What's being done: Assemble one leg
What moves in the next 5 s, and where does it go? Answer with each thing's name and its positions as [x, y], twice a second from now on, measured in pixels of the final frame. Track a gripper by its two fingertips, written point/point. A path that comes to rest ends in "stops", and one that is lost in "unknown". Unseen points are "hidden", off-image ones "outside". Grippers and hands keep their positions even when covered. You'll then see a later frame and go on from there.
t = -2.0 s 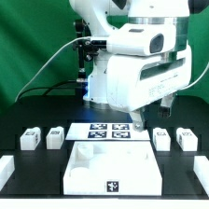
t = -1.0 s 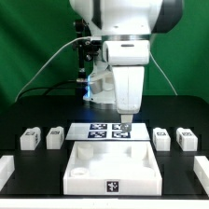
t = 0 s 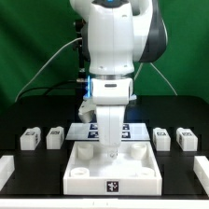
white square tabletop: [112, 168] [112, 168] [104, 170] [119, 174] [137, 178] [159, 180] stops
gripper: [112, 157]/[113, 144] [115, 156]/[117, 147] [115, 152]/[115, 151] [115, 152]/[115, 151] [142, 159]/[141, 158] [157, 162]/[156, 161] [157, 165]/[155, 158] [158, 170]/[153, 154] [157, 170]/[153, 154] [156, 149]/[159, 136] [177, 140]/[203, 131]

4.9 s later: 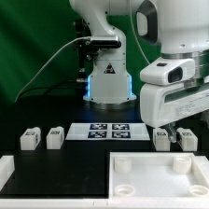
white table leg with tags: [187, 139] [187, 139] [187, 139] [187, 139] [187, 139] [187, 139] [189, 139] [190, 139] [188, 130] [185, 115] [184, 105]
gripper: [177, 141]/[201, 131] [178, 138]/outside [184, 131]/outside [180, 130]/outside [180, 132]/outside [178, 138]/[207, 137] [183, 140]/[201, 139] [185, 140]/[198, 139] [184, 136]/[197, 135] [178, 107]/[193, 105] [174, 101]/[191, 99]

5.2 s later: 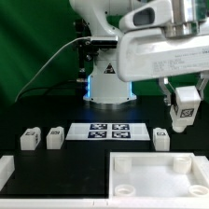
white table leg with tags: [185, 108] [198, 111] [199, 130] [204, 155] [201, 162] [201, 168] stops
gripper: [175, 104]/[193, 101] [184, 101]/[204, 99] [191, 123]/outside [193, 146]/outside [191, 155]/outside [190, 162]/[207, 159] [191, 161]/outside [181, 163]/outside [178, 164]/outside [182, 142]/outside [177, 145]/outside

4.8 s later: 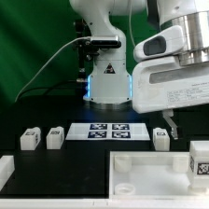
gripper: [183, 138]/outside [172, 153]/outside [175, 153]/outside [181, 158]/outside [189, 158]/outside [188, 154]/[203, 161] [192, 153]/[195, 161] [194, 149]/[202, 162] [187, 149]/outside [184, 154]/outside [196, 154]/outside

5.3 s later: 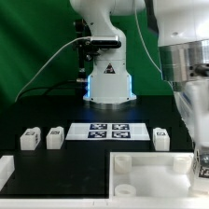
gripper: [201, 155]/[206, 162] [205, 154]/[206, 164] [199, 151]/outside [183, 159]/outside [193, 160]/outside [192, 157]/[202, 164] [195, 155]/[198, 163] [188, 153]/outside [181, 162]/outside [188, 161]/outside [192, 162]/[207, 169]

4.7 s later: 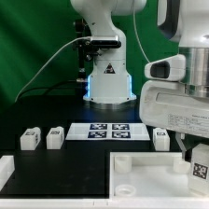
gripper: [194, 162]/outside [190, 161]/[198, 169] [193, 159]/[196, 168] [187, 163]/outside [185, 168]/outside [195, 171]/outside [195, 170]/[207, 178] [199, 170]/[201, 179] [190, 167]/outside [180, 168]/outside [184, 172]/outside

